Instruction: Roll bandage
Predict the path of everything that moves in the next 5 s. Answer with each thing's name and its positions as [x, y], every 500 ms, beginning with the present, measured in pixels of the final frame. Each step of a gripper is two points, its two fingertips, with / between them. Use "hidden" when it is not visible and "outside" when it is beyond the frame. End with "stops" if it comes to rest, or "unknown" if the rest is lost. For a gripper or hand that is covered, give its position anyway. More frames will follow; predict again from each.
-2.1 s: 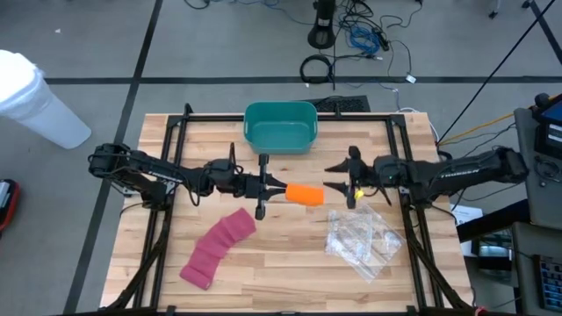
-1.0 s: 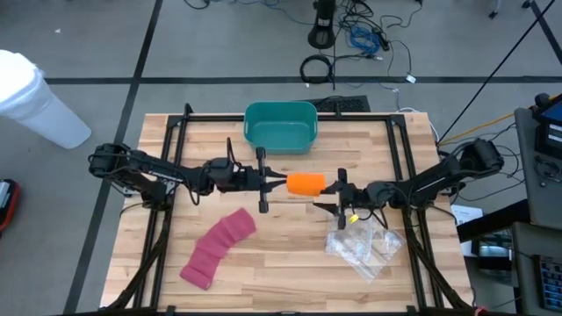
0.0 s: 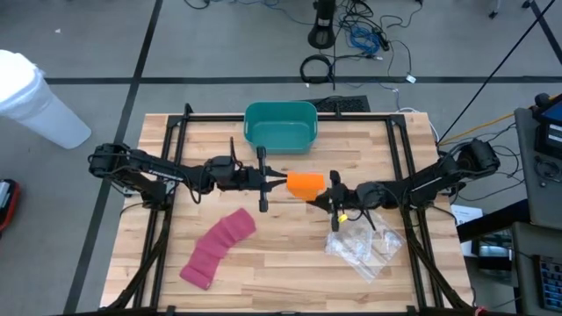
orange bandage: [306, 186] [304, 192] [305, 187] [305, 185] [305, 187] [304, 201] [304, 196] [302, 208] [301, 217] [303, 213] [304, 210]
robot's left gripper: [293, 178]/[293, 179] [293, 180]/[293, 181] [293, 177]/[293, 177] [293, 182]/[293, 182] [293, 185]/[293, 186] [293, 191]/[293, 191] [293, 189]/[293, 189] [285, 211]/[285, 212] [292, 206]/[292, 207] [293, 200]/[293, 201] [295, 196]/[295, 202]
robot's right gripper: [307, 201]/[307, 201] [312, 211]/[312, 211] [318, 201]/[318, 201] [316, 182]/[316, 182] [315, 181]/[315, 180] [316, 177]/[316, 171] [320, 199]/[319, 188] [321, 209]/[320, 198] [315, 213]/[315, 202] [305, 207]/[308, 198] [304, 204]/[308, 195]

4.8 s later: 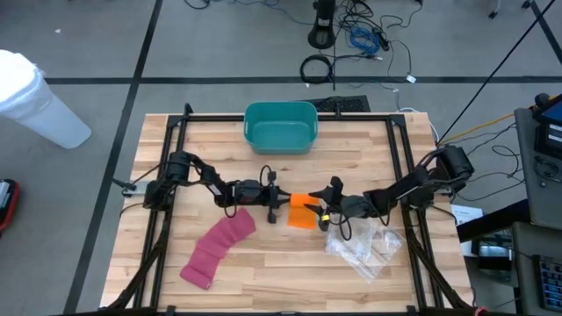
robot's right gripper: [305, 203]/[308, 194] [304, 202]/[307, 193] [304, 201]/[307, 192] [304, 200]/[307, 191] [304, 198]/[307, 189] [305, 195]/[309, 187] [304, 188]/[308, 181] [305, 187]/[305, 187] [306, 190]/[306, 190] stops

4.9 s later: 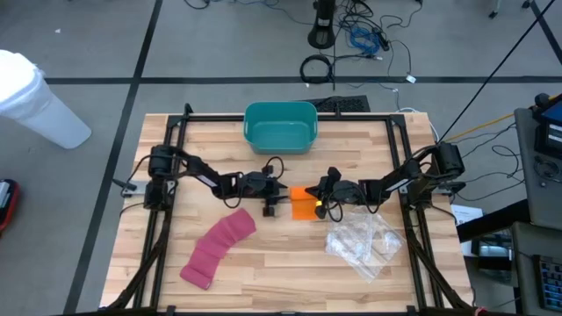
orange bandage: [305, 203] [305, 206] [306, 203] [305, 203] [305, 206] [305, 208] [306, 211] [306, 213] [306, 215] [306, 219] [306, 222]
robot's left gripper: [287, 189]/[287, 198] [290, 185]/[291, 195] [295, 184]/[296, 193] [296, 182]/[298, 191] [296, 182]/[298, 191] [297, 183]/[298, 192] [296, 193]/[296, 202] [296, 197]/[296, 206] [298, 202]/[298, 211] stops
robot's right gripper: [307, 190]/[307, 190] [306, 203]/[306, 203] [307, 209]/[307, 209] [305, 194]/[305, 194] [307, 191]/[307, 191] [307, 200]/[307, 200] [310, 212]/[310, 212] [305, 219]/[305, 219] [304, 207]/[304, 207] [307, 217]/[307, 217] [310, 226]/[310, 226]

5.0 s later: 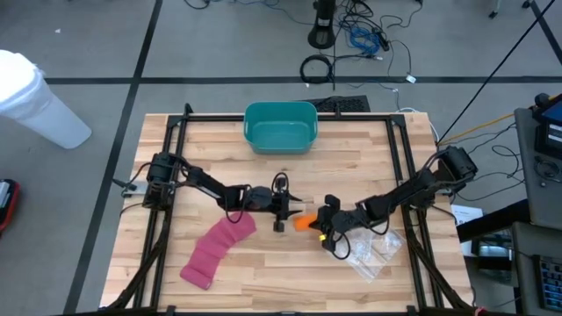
orange bandage: [306, 222] [306, 212] stops
clear plastic bag: [350, 235] [350, 235] [350, 235] [350, 235] [350, 235] [350, 235] [350, 235] [348, 236] [346, 239] [341, 230] [335, 211]
robot's left gripper: [302, 202]/[302, 212] [302, 203]/[302, 212] [302, 203]/[302, 212] [302, 203]/[302, 212] [304, 200]/[303, 210] [308, 189]/[309, 200] [308, 190]/[308, 200] [308, 190]/[308, 200] [308, 190]/[308, 200] [312, 183]/[312, 194] [316, 182]/[316, 193]
robot's right gripper: [310, 226]/[310, 226] [311, 238]/[311, 238] [310, 211]/[310, 211] [312, 207]/[312, 207] [338, 206]/[340, 202] [364, 228]/[371, 220] [367, 237]/[375, 231] [363, 242]/[370, 235] [362, 238]/[363, 238] [345, 214]/[345, 214] [335, 194]/[335, 194]

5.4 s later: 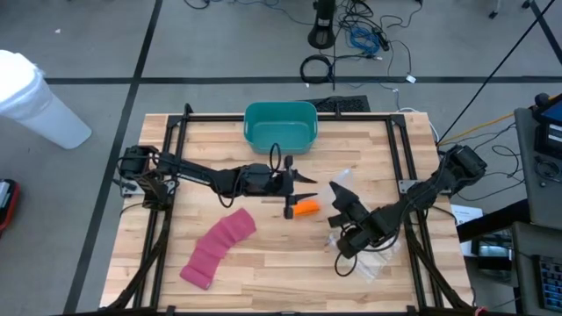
clear plastic bag: [332, 194] [329, 190] [328, 185] [329, 181] [330, 179] [334, 182] [330, 179] [323, 163] [321, 156] stops
robot's left gripper: [317, 183]/[317, 194] [316, 180]/[317, 191] [316, 180]/[317, 191] [317, 176]/[318, 187] [317, 180]/[318, 184] [313, 172]/[313, 172] [310, 168]/[310, 168] [306, 163]/[306, 163] stops
robot's right gripper: [331, 182]/[331, 182] [328, 182]/[328, 182] [328, 177]/[328, 177] [328, 177]/[328, 177] [328, 177]/[328, 177] [327, 178]/[327, 178] [317, 199]/[317, 199] [324, 191]/[329, 182] [336, 169]/[344, 166] [318, 162]/[326, 160] [319, 155]/[325, 154]

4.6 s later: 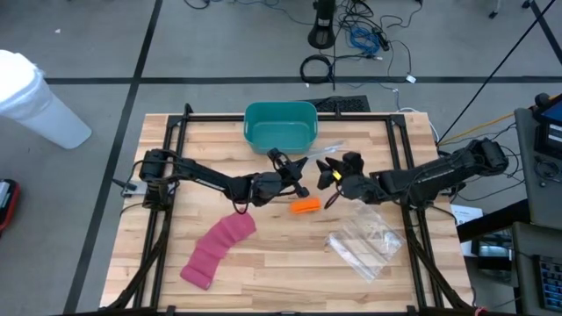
clear plastic bag: [322, 153] [323, 154] [319, 155] [322, 161] [322, 173] [322, 184] [318, 180] stops
robot's left gripper: [306, 159]/[306, 159] [307, 160]/[307, 160] [309, 164]/[309, 164] [309, 164]/[312, 170] [315, 177]/[316, 184] [321, 187]/[322, 195] [317, 182]/[318, 190] [316, 181]/[316, 188] [315, 183]/[315, 184] [313, 181]/[313, 181] [309, 180]/[309, 180]
robot's right gripper: [318, 161]/[325, 158] [319, 155]/[325, 154] [316, 157]/[316, 157] [321, 165]/[321, 165] [324, 191]/[324, 191] [325, 188]/[325, 188] [320, 180]/[320, 180] [328, 179]/[328, 179] [322, 182]/[322, 181] [334, 185]/[335, 180] [336, 181]/[336, 181]

